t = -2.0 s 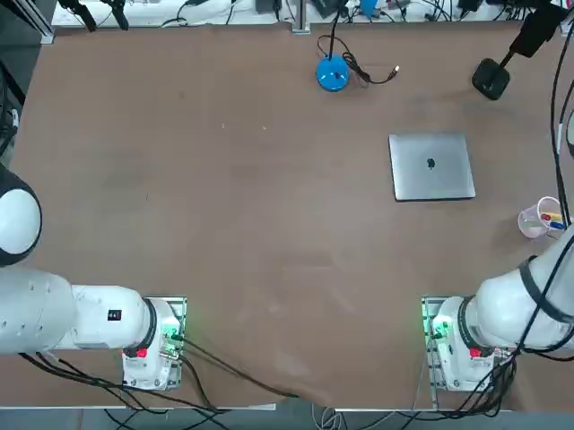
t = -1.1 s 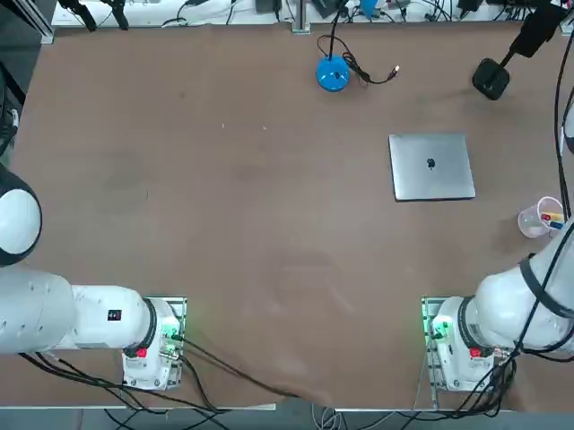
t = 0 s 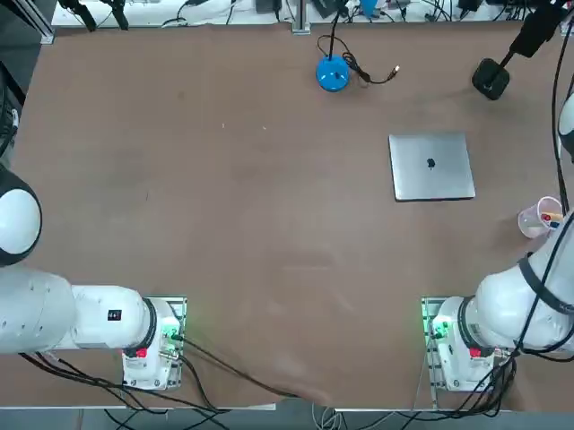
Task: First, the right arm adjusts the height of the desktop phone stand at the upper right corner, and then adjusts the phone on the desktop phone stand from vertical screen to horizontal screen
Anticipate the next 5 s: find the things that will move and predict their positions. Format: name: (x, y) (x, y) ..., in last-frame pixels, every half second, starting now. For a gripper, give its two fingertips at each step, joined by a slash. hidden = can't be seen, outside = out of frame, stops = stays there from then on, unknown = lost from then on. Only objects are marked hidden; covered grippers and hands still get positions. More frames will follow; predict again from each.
black phone: (535, 32) (535, 32) (535, 32) (535, 32) (532, 35) (528, 40) (522, 46) (518, 51) stops
right gripper: (524, 7)/(561, 16) (525, 11)/(561, 20) (529, 14)/(557, 23) (531, 16)/(555, 25) (527, 19)/(551, 28) (522, 24)/(546, 33) (517, 30)/(540, 39) (513, 35)/(536, 44) stops

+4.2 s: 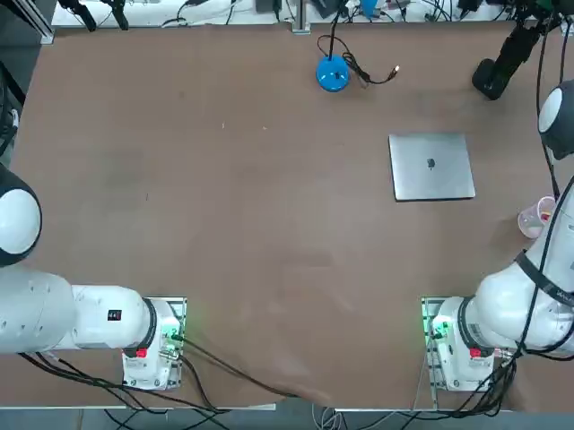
right gripper: (512, 37)/(535, 46) (510, 36)/(537, 45) (509, 36)/(540, 44) (512, 27)/(542, 37) (519, 10)/(549, 24) (512, 4)/(544, 14) (492, 12)/(526, 14) (484, 27)/(515, 31) (491, 33)/(523, 38) (498, 37)/(530, 43) (500, 39)/(533, 47)

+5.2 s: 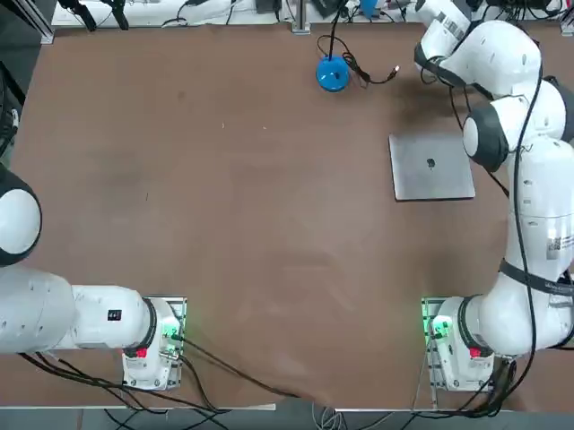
right gripper: (501, 40)/(534, 49) (502, 42)/(534, 53) (503, 45)/(534, 56) (504, 46)/(533, 57) (506, 47)/(531, 58) (507, 48)/(530, 59) stops

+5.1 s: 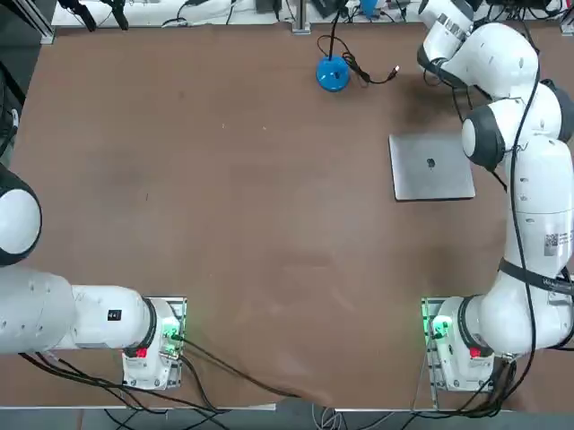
right gripper: (509, 46)/(526, 62) (510, 45)/(525, 63) (511, 44)/(523, 63) (512, 44)/(521, 65) (513, 43)/(519, 65) (514, 43)/(517, 66) (515, 43)/(515, 66) (516, 43)/(513, 67) stops

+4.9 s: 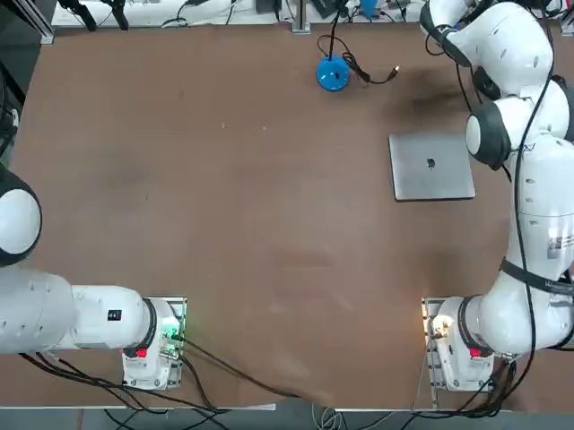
right gripper: (518, 43)/(509, 67) (519, 42)/(508, 67) (520, 40)/(507, 69) (520, 38)/(505, 68) (520, 33)/(502, 61) (519, 27)/(498, 52) (519, 22)/(496, 39) (517, 21)/(491, 31) (515, 26)/(487, 33) (514, 32)/(484, 41) (518, 37)/(487, 44)

